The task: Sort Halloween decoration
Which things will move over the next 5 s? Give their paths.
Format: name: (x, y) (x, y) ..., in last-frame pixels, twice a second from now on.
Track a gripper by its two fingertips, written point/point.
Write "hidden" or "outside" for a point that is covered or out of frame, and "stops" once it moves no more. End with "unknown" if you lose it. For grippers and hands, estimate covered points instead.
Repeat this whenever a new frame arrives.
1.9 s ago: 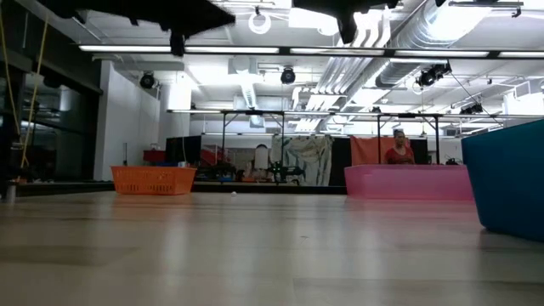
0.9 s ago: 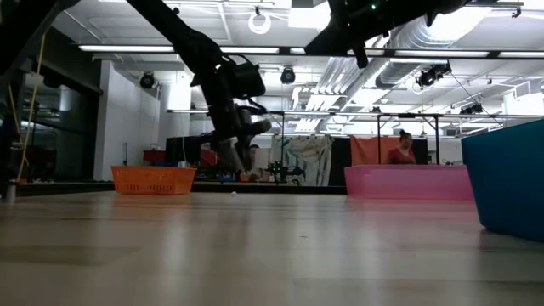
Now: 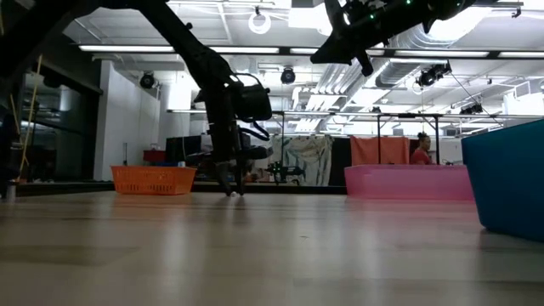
small white bead: (234, 193) (234, 185) (234, 178) hidden hidden hidden hidden hidden hidden hidden hidden
robot's left gripper: (230, 197)/(240, 197) (231, 202)/(232, 202) (234, 183)/(234, 183) (241, 83)/(241, 83) outside outside (221, 7)/(221, 7) (221, 7)/(221, 7) outside outside outside
robot's right gripper: (311, 60)/(311, 60) (311, 60)/(311, 60) (311, 60)/(311, 60) (308, 57)/(308, 57) (298, 30)/(298, 30) outside outside outside (296, 21)/(296, 21) (292, 35)/(292, 35) (288, 42)/(288, 42)

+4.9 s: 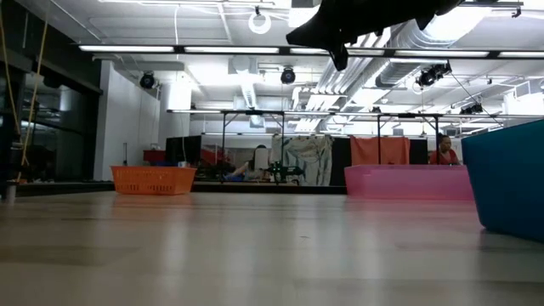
robot's left gripper: outside outside (71, 59)/(39, 36) (53, 111)/(25, 97) outside outside outside outside (221, 73)/(221, 73) outside outside
robot's right gripper: (288, 41)/(288, 41) (288, 42)/(288, 42) (288, 43)/(288, 43) (303, 73)/(303, 73) (304, 75)/(304, 75) (304, 75)/(304, 75) (304, 75)/(304, 75) (303, 74)/(303, 74) (301, 67)/(301, 67) outside outside

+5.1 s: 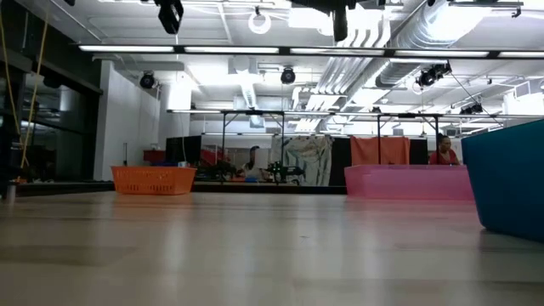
robot's left gripper: outside outside outside outside outside outside outside outside (137, 3)/(137, 3) (139, 28)/(139, 28) (140, 33)/(140, 33)
robot's right gripper: outside (289, 20)/(289, 20) (298, 37)/(298, 37) (299, 40)/(299, 40) (302, 42)/(302, 42) outside outside outside outside outside (390, 6)/(390, 6)

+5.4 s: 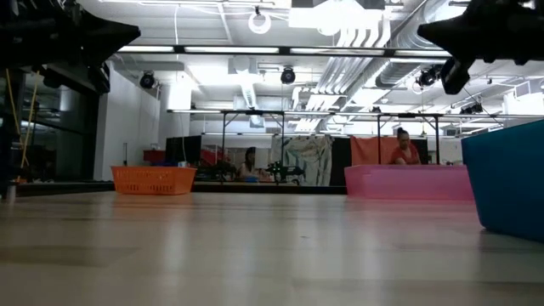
robot's right gripper: (418, 31)/(418, 31) (424, 54)/(424, 54) (425, 101)/(425, 101) stops

